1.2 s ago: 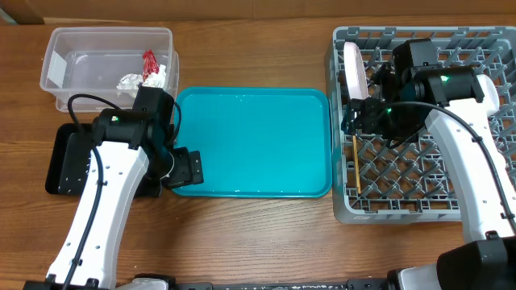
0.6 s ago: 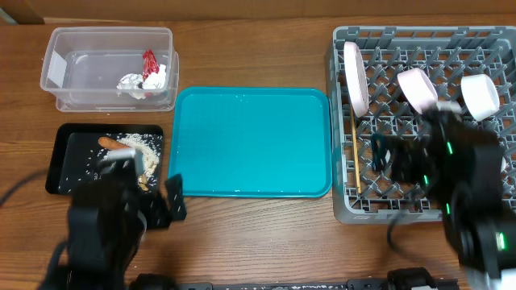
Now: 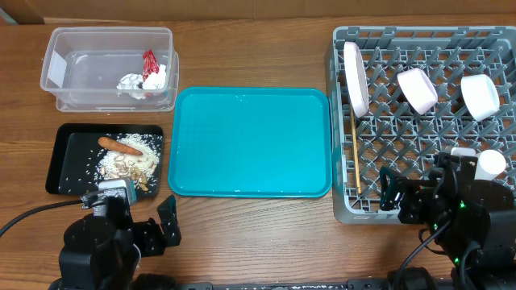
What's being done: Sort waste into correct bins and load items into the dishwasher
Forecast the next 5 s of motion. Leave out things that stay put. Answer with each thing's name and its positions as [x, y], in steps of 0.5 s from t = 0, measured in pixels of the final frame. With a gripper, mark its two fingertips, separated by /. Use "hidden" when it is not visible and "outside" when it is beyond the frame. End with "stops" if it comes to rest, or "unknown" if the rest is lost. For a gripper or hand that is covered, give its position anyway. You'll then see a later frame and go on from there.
robot's left gripper: [124, 204]/[173, 198] [124, 213]/[173, 206] [125, 213]/[174, 206] [125, 213]/[174, 206] [125, 213]/[174, 206] [125, 213]/[174, 206] [125, 213]/[174, 206] [125, 192]/[171, 186] [128, 164]/[173, 162] [136, 172]/[180, 169] [136, 172]/[180, 169]
robot's right gripper: [382, 175]/[430, 176] [382, 176]/[430, 177] [377, 169]/[423, 165] [370, 160]/[414, 154] [360, 169]/[403, 159] stops

